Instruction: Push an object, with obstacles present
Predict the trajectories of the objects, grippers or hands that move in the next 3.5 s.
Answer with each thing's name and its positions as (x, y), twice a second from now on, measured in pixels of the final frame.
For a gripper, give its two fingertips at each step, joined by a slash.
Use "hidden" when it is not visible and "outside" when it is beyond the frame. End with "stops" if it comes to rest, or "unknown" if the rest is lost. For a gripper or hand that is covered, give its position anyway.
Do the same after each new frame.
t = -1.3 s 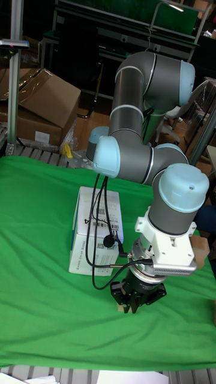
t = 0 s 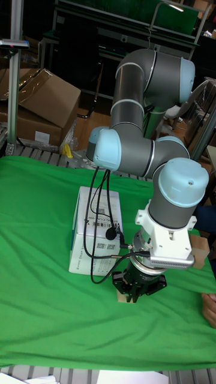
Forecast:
light wooden cube: (127, 293) (128, 288) (129, 283) (130, 278) (130, 273) (131, 269) (131, 267) (131, 267)
black robot gripper: (128, 302)/(134, 302) (131, 296)/(137, 297) (133, 291)/(138, 291) (134, 286)/(139, 286) (134, 280)/(138, 281) (133, 274)/(138, 275) (129, 270)/(133, 271) (123, 268)/(126, 268)

